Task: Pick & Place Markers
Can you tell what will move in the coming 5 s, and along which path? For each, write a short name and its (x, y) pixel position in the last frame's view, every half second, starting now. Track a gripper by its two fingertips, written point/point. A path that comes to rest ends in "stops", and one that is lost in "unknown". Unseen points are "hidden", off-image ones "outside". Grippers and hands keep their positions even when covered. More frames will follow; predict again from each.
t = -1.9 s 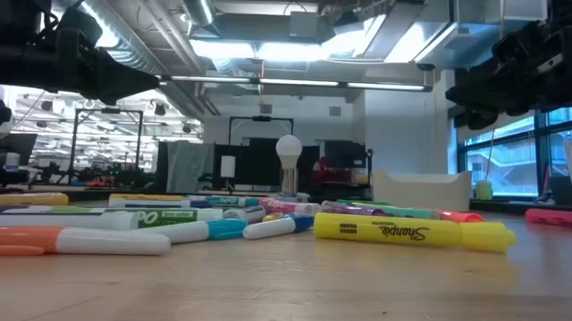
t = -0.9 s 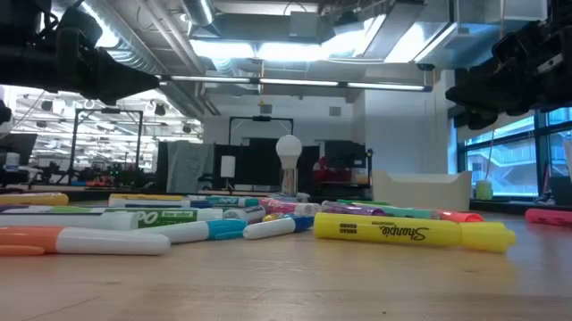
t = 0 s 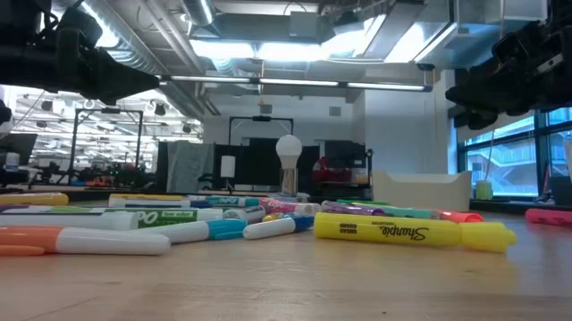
green marker: (364, 203) (364, 203) (364, 203) (364, 203) (364, 203) (364, 203) (364, 203) (364, 203) (360, 203) (379, 148) hidden
robot's left gripper: (158, 84)/(157, 82) (158, 84)/(157, 82) (159, 74)/(158, 72) (163, 90)/(163, 88) (173, 85)/(174, 83) (177, 72)/(178, 71) (177, 91)/(179, 90) (178, 87)/(181, 87) (178, 61)/(181, 59) (178, 66)/(180, 63) (178, 70)/(181, 68)
robot's right gripper: (449, 99)/(447, 101) (450, 98)/(448, 101) (434, 105)/(434, 107) (425, 97)/(425, 100) (397, 100)/(397, 107) (351, 149)/(355, 149) (346, 187)/(351, 186) (347, 207)/(358, 205) (354, 217)/(357, 216) (373, 150)/(374, 148) (413, 171)/(415, 168)

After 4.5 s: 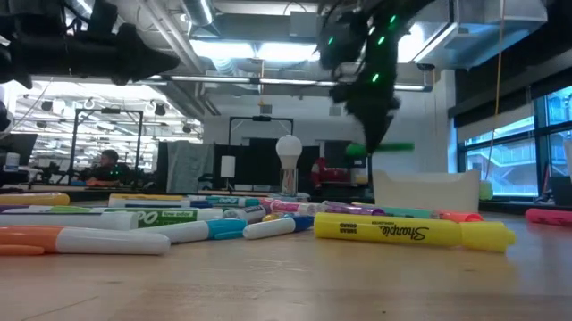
pink highlighter: (554, 218) (554, 218) (554, 218) (554, 218) (554, 218) (554, 218) (554, 218) (554, 218) (554, 218) hidden (569, 218)
orange-red highlighter: (454, 218) (454, 218) (458, 219) (467, 219) (476, 219) (485, 220) (494, 220) (503, 220) (487, 220) (465, 219) (447, 218)
purple highlighter: (353, 211) (353, 211) (350, 211) (343, 212) (337, 212) stops
robot's left gripper: (178, 66)/(180, 63) (178, 70)/(181, 68) (182, 82)/(185, 80) (185, 95)/(188, 94) (189, 86)/(192, 84) (192, 93)/(195, 92) (193, 92)/(196, 90) stops
robot's right gripper: (373, 150)/(374, 148) (413, 171)/(415, 168) (381, 153)/(392, 154) (364, 177)/(375, 179) (385, 227)/(392, 223) (401, 211)/(402, 209) (425, 154)/(427, 149) (418, 167)/(426, 157) (491, 162)/(506, 154) (557, 224)/outside (552, 220)/(570, 209)

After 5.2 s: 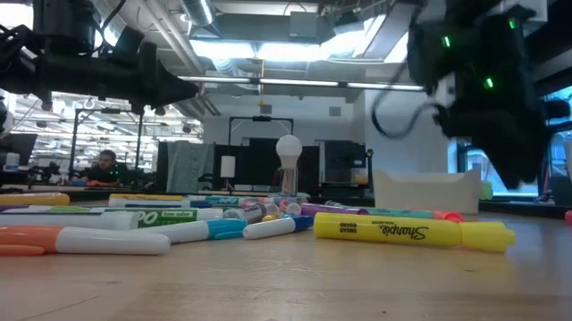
pink highlighter: (569, 218) (565, 218) (550, 210) (490, 169) (409, 124) hidden hidden hidden hidden hidden hidden
orange-red highlighter: (442, 218) (450, 218) (460, 218) (451, 218) (448, 218) (457, 218) (452, 218) (453, 218) (482, 219) (493, 220) (512, 221)
robot's left gripper: (197, 93)/(199, 90) (196, 83)/(198, 80) (194, 72)/(197, 70) (194, 73)/(197, 70) (191, 75)/(194, 74) stops
robot's right gripper: (516, 189)/(532, 182) outside outside (497, 176)/(500, 175) (418, 134)/(421, 131) (423, 140)/(427, 136) (411, 160)/(421, 163) (418, 193)/(429, 197) (422, 228)/(434, 230) (435, 175)/(435, 174) (493, 214)/(468, 210)

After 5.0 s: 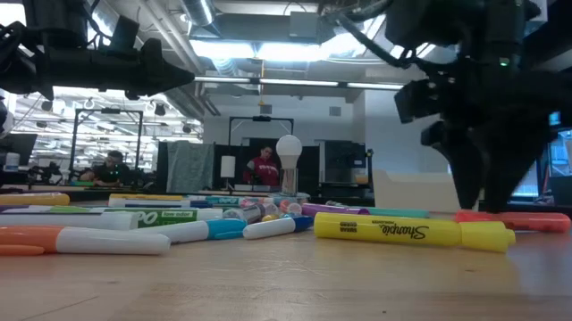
orange-red highlighter: (512, 221) (525, 224) (470, 205) (447, 187) (424, 169) hidden hidden hidden hidden hidden hidden
teal highlighter: (389, 215) (389, 215) (389, 215) (389, 215) (389, 215) (389, 215) (389, 215) (389, 215) (390, 215) (397, 215) (403, 215)
purple highlighter: (335, 212) (335, 212) (335, 212) (335, 212) (335, 212) (335, 212) (335, 212) (335, 212) (334, 212) (328, 213) (324, 213)
robot's right gripper: (493, 214)/(468, 210) (508, 250)/(490, 245) (440, 210)/(436, 208) (389, 158)/(388, 156) (407, 173)/(408, 171) (405, 175)/(409, 167) (367, 171)/(379, 175) (364, 203)/(376, 205) (356, 202)/(370, 207) (375, 232)/(385, 231) (384, 233)/(387, 233)

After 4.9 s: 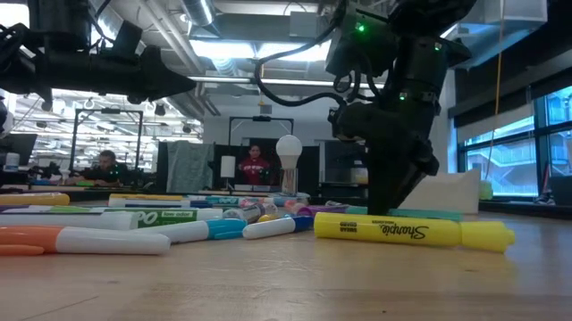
teal highlighter: (403, 215) (403, 215) (398, 211) (399, 201) (408, 193) (418, 150) (418, 129) hidden hidden hidden hidden
robot's right gripper: (383, 233)/(387, 233) (384, 234)/(388, 233) (370, 215)/(374, 214) (372, 203)/(376, 201) (375, 202)/(379, 199) (399, 152)/(401, 149) (401, 129)/(403, 125) (403, 138)/(407, 131) (350, 142)/(354, 143) (346, 189)/(330, 184) (346, 225)/(328, 219)

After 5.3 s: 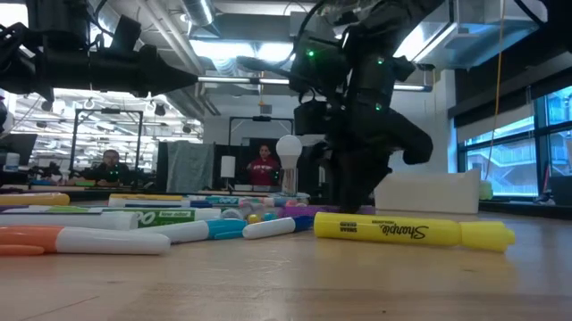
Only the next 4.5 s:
purple highlighter: (329, 213) (322, 202) (339, 149) (389, 136) hidden hidden hidden hidden hidden hidden
yellow Sharpie highlighter: (414, 232) (414, 232) (414, 232) (414, 232) (414, 232) (414, 232) (414, 232) (419, 227) (425, 221) (431, 215)
robot's right gripper: (345, 226)/(339, 225) (334, 214)/(332, 212) (329, 141)/(327, 140) (397, 139)/(398, 136) (425, 166)/(430, 158) (366, 152)/(378, 153) (315, 174)/(330, 176) (392, 173)/(390, 180) (424, 256)/(414, 249) (434, 244)/(429, 244)

